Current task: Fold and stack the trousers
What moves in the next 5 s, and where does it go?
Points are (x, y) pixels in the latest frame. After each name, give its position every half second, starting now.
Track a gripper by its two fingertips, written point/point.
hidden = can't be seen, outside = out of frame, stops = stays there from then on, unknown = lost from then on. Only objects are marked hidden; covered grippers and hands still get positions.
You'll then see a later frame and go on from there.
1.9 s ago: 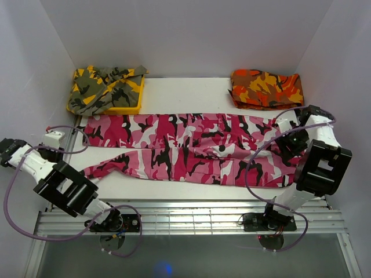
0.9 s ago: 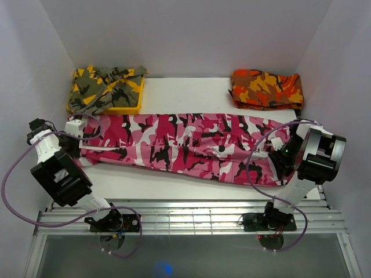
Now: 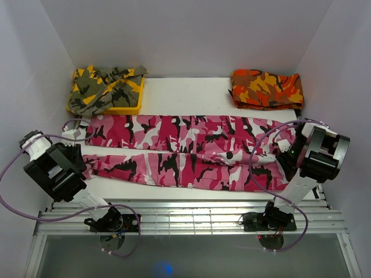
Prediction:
robot's left gripper: (80, 167)/(86, 167) (77, 177)/(81, 177) (79, 171)/(86, 169) (89, 170)/(94, 168) (88, 173)/(93, 170) (80, 164)/(80, 164) (77, 182)/(82, 182) (71, 163)/(81, 163) (91, 166)/(91, 166) (76, 148)/(84, 148) (87, 162)/(94, 163)
robot's right gripper: (289, 181)/(296, 178) (294, 180)/(301, 177) (295, 179)/(302, 176) (295, 179)/(302, 176) (295, 178)/(303, 175) (295, 177)/(303, 174) (294, 174)/(303, 170) (294, 161)/(303, 157) (291, 176)/(299, 173) (289, 180)/(298, 176) (291, 173)/(299, 169)

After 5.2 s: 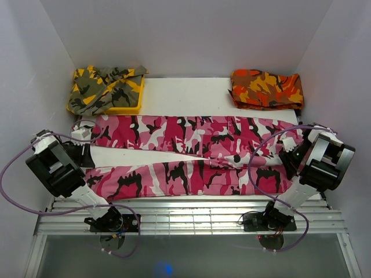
robot's left gripper: (87, 164)/(95, 166) (89, 165)/(89, 165) (78, 153)/(85, 153) (74, 122)/(82, 122) (101, 130)/(107, 130) (95, 146)/(101, 146) (79, 129)/(86, 129) (91, 130)/(97, 132) (93, 132)/(99, 135) (94, 134)/(100, 136) (85, 117)/(91, 120)
robot's right gripper: (289, 179)/(297, 176) (291, 181)/(299, 178) (287, 180)/(295, 177) (292, 127)/(300, 125) (267, 140)/(272, 138) (265, 145)/(269, 143) (272, 128)/(279, 124) (275, 137)/(284, 129) (280, 132)/(288, 124) (281, 134)/(288, 126) (283, 132)/(283, 132)

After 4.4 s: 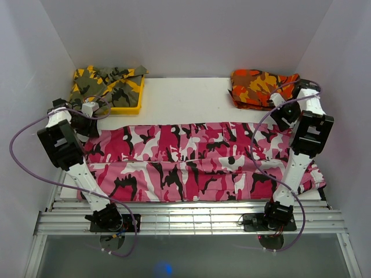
pink camouflage trousers: (202, 163) (202, 163) (202, 163) (202, 163) (202, 162) (203, 167) (204, 170) (206, 160) (202, 146) (196, 139) (196, 137)
robot's left gripper: (93, 134)/(100, 136) (90, 128)/(96, 130) (91, 123)/(95, 127) (95, 130)/(96, 132) (95, 127)/(95, 128) (96, 146)/(97, 147) (105, 176)/(105, 177) (109, 163)/(110, 163) (99, 133)/(100, 133) (86, 111)/(87, 111) (83, 104)/(84, 104)
robot's right gripper: (281, 131)/(288, 123) (283, 132)/(284, 132) (283, 132)/(283, 132) (283, 133)/(283, 133) (286, 127)/(286, 127) (285, 144)/(285, 144) (283, 166)/(283, 166) (285, 158)/(285, 158) (276, 140)/(276, 140) (290, 121)/(290, 121) (292, 118)/(292, 118)

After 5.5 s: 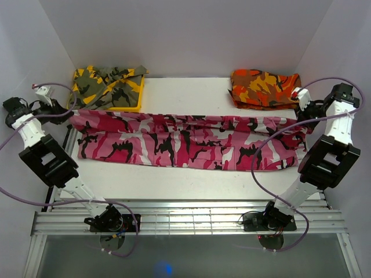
pink camouflage trousers: (192, 141) (195, 148) (194, 145) (191, 141) (197, 146) (203, 148) stops
robot's left gripper: (71, 112)/(72, 112) (80, 149)/(81, 150) (75, 127)/(76, 128) (78, 91)/(80, 91) (77, 133)/(78, 134) (63, 147)/(66, 148) (100, 137)/(103, 142) (100, 145)/(102, 148) (113, 127)/(116, 132) (171, 148)/(172, 153) (176, 153)/(176, 156)
robot's right gripper: (299, 124)/(299, 124) (294, 155)/(294, 155) (291, 155)/(291, 155) (292, 145)/(292, 145) (294, 148)/(294, 148) (307, 159)/(307, 159) (307, 160)/(307, 160) (303, 157)/(303, 157) (299, 153)/(299, 153) (300, 148)/(300, 148) (300, 147)/(300, 147)

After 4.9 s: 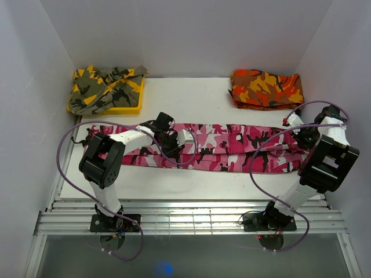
robot's left gripper: (176, 153)/(177, 157) (176, 153)/(176, 153) (175, 146)/(175, 146) (176, 144)/(178, 153) (180, 149)/(181, 157) (180, 150)/(180, 150) (179, 147)/(179, 147) (177, 142)/(177, 142) (171, 142)/(171, 142) (170, 160)/(171, 163) (125, 128)/(132, 133)
robot's right gripper: (300, 147)/(300, 147) (300, 147)/(300, 147) (301, 141)/(301, 141) (303, 132)/(303, 132) (302, 132)/(302, 132) (303, 128)/(303, 128) (304, 127)/(304, 127) (306, 125)/(306, 125) (308, 139)/(308, 139) (299, 163)/(299, 163) (302, 158)/(311, 146)

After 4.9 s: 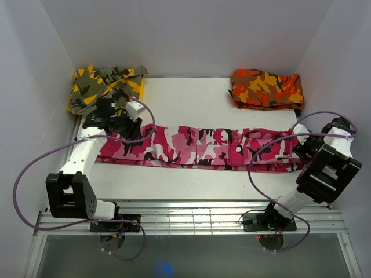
robot's left gripper: (135, 130)/(142, 136) (87, 143)/(95, 142) (90, 142)/(94, 141) (91, 154)/(96, 152) (89, 155)/(95, 153) (93, 154)/(93, 154) (81, 151)/(81, 151) (79, 158)/(88, 155) (100, 123)/(109, 124) (93, 141)/(102, 138) (77, 150)/(86, 146)
robot's right gripper: (302, 162)/(310, 151) (249, 140)/(253, 130) (204, 143)/(206, 136) (196, 151)/(199, 145) (196, 151)/(199, 145) (195, 151)/(198, 145) (196, 150)/(198, 145) (196, 151)/(199, 145) (211, 148)/(219, 139) (242, 158)/(254, 151) (242, 159)/(253, 152)

